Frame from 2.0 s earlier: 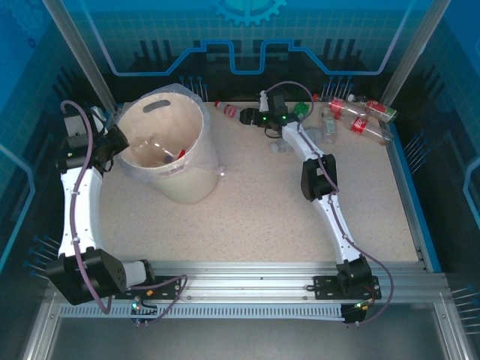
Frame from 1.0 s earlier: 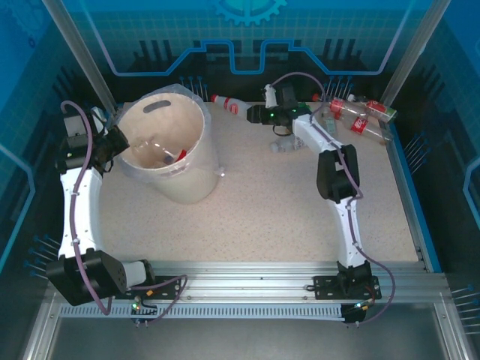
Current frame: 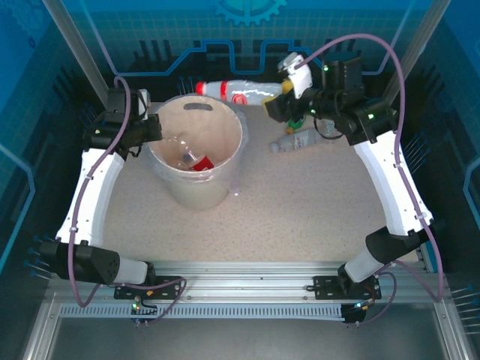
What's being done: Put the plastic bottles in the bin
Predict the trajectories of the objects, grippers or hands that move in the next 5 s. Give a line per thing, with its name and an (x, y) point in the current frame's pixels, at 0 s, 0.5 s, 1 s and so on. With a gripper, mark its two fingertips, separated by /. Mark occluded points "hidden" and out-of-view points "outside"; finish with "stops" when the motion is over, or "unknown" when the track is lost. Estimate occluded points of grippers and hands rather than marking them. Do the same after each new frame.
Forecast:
white bin with plastic liner: (197, 151) (206, 154) (212, 154) (215, 154) (218, 155) stops
clear bottle with red cap and red-white label: (241, 93) (217, 119) (203, 141) (216, 161) (222, 171) stops
green bottle with yellow cap: (298, 117) hidden hidden (298, 117) hidden (298, 117) (298, 117) (298, 117) (296, 118) (295, 119) (296, 97)
robot's left gripper: (153, 127)/(154, 126) (166, 126)/(168, 126) (170, 126)/(171, 126) (173, 127)/(175, 127) (177, 128)/(178, 128) stops
robot's right gripper: (266, 102)/(279, 90) (231, 130)/(241, 115) (222, 140)/(231, 126) (218, 153)/(229, 135) (216, 152)/(229, 129) (248, 119)/(272, 99) (288, 108)/(315, 108) (282, 113)/(306, 116) (280, 118)/(302, 124) (285, 122)/(302, 128) (289, 123)/(300, 126)

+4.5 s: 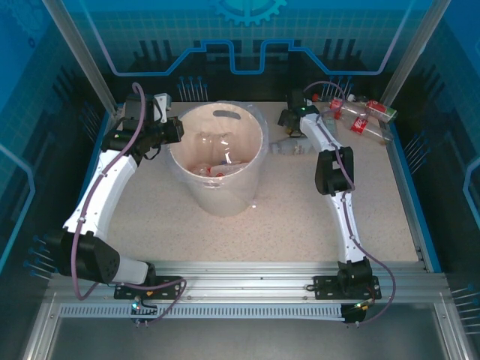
white bin with plastic liner: (218, 157) (219, 157) (220, 158) (223, 159) (229, 162) stops
clear bottle with red cap and red-white label: (221, 169) (222, 171) (222, 172) (225, 174) (230, 178) stops
green bottle with yellow cap: (295, 119) (296, 97) (298, 76) (277, 82) (220, 129) (221, 159) (221, 164) stops
robot's left gripper: (180, 128)/(181, 128) (180, 128)/(181, 128) (181, 128)/(183, 128) (184, 129)/(185, 129) (193, 131)/(194, 131) stops
robot's right gripper: (285, 122)/(302, 128) (289, 123)/(300, 126) (291, 92)/(304, 94) (264, 88)/(278, 82) (220, 145)/(231, 135) (224, 175)/(234, 165) (219, 176)/(235, 160) (221, 166)/(239, 146) (275, 124)/(302, 111) (310, 117)/(335, 115) (316, 117)/(340, 118)

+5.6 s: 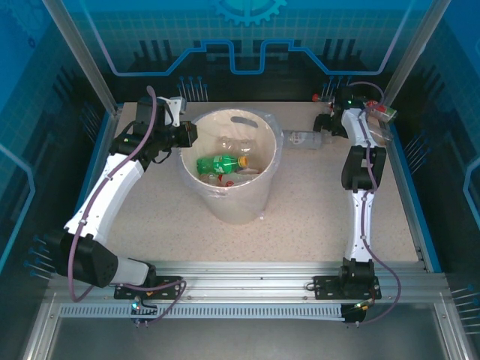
small clear bottle with green-white label: (327, 124) (329, 125) (331, 100) (282, 94) (254, 112) (240, 146) (242, 150) (248, 153) (253, 154) stops
robot's right gripper: (317, 130)/(337, 135) (320, 132)/(334, 135) (322, 109)/(336, 111) (269, 97)/(283, 93) (239, 134)/(251, 125) (243, 162)/(253, 152) (241, 169)/(255, 154) (238, 172)/(254, 154) (234, 147)/(253, 125) (279, 115)/(304, 97) (298, 121)/(321, 111)

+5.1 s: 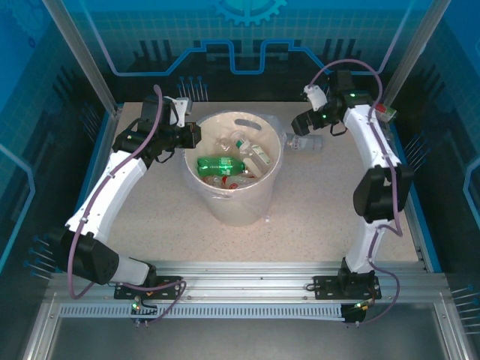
small clear bottle with green-white label: (252, 153) (252, 153) (252, 153) (252, 153) (253, 153) (255, 153) (257, 153) (259, 152) stops
clear bottle with white cap and white label: (299, 142) (299, 142) (300, 141) (302, 139) (306, 131) (315, 118) (301, 117) (272, 128) (243, 139) (238, 146) (238, 153)
robot's left gripper: (198, 134)/(200, 134) (199, 133)/(200, 133) (199, 133)/(200, 133) (199, 133)/(200, 133) (199, 133)/(201, 133) (202, 132)/(203, 132) (208, 130)/(209, 130) stops
robot's right gripper: (296, 128)/(316, 117) (290, 151)/(305, 137) (286, 158)/(299, 142) (287, 154)/(297, 144) (291, 148)/(301, 141) (304, 127)/(317, 123) (299, 103)/(313, 97) (245, 120)/(256, 107) (226, 146)/(236, 134) (226, 156)/(241, 138) (232, 136)/(248, 117)

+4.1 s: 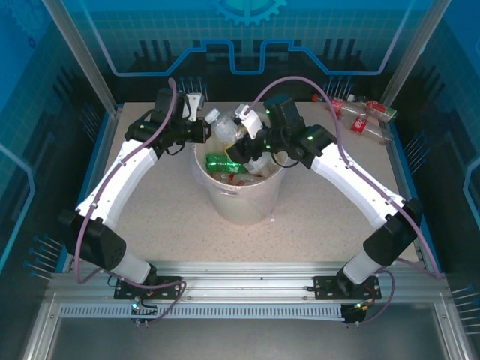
clear bottle with white cap and white label: (237, 141) (238, 148) (238, 155) (239, 161) stops
clear cola bottle with red label: (366, 128) (366, 128) (366, 128) (366, 128) (366, 128) (363, 130) (358, 134) (356, 131) (339, 108) (303, 85) (255, 110)
robot's right gripper: (227, 151)/(237, 138) (226, 154)/(241, 135) (237, 133)/(254, 114) (313, 101)/(336, 92) (333, 118)/(355, 111) (344, 125)/(367, 118) (343, 136)/(363, 131) (343, 139)/(358, 136) (344, 116)/(358, 115) (292, 83)/(306, 77) (244, 119)/(254, 111)

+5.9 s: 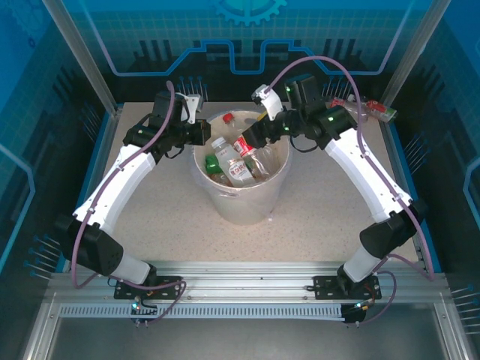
robot's right gripper: (244, 135)/(258, 122) (233, 143)/(241, 135) (231, 142)/(240, 132) (291, 99)/(309, 89) (331, 106)/(350, 105) (349, 95)/(362, 102) (347, 97)/(354, 104) (344, 99)/(352, 107) (339, 128)/(347, 136) (343, 103)/(362, 107) (343, 110)/(361, 111)

